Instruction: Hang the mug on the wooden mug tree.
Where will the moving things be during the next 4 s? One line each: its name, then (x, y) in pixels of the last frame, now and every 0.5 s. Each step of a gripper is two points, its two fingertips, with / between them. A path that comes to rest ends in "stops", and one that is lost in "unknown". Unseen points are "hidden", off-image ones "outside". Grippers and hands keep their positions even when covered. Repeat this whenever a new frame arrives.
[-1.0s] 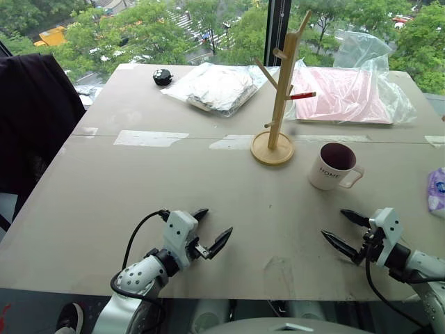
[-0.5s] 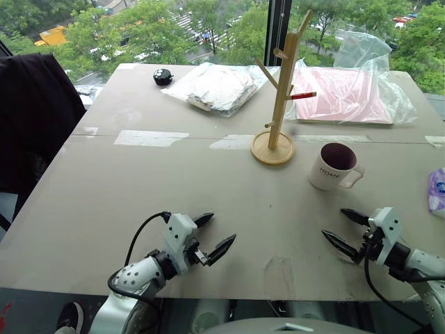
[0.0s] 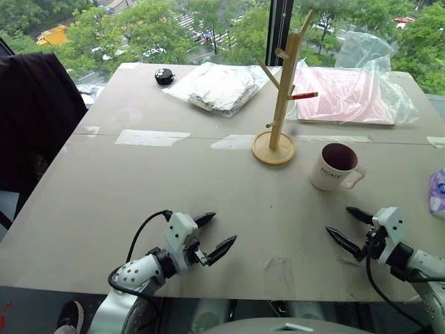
pale pink HOME mug: (335, 167) (335, 167) (333, 165) (338, 178) (333, 149) (324, 120) (308, 115) (292, 122) (294, 122)
left gripper: (216, 213)/(237, 235) (250, 187)/(265, 223) (262, 187)/(276, 224) (261, 185)/(275, 221) (243, 159)/(267, 182) (235, 144)/(264, 166) (235, 136)/(265, 159) (229, 149)/(259, 170) (209, 202)/(234, 220)
right gripper: (346, 207)/(325, 226) (376, 177)/(349, 184) (365, 175)/(341, 180) (347, 180)/(343, 182) (342, 134)/(341, 137) (329, 96)/(328, 99) (313, 83)/(311, 94) (318, 86)/(309, 121) (339, 164)/(325, 186)

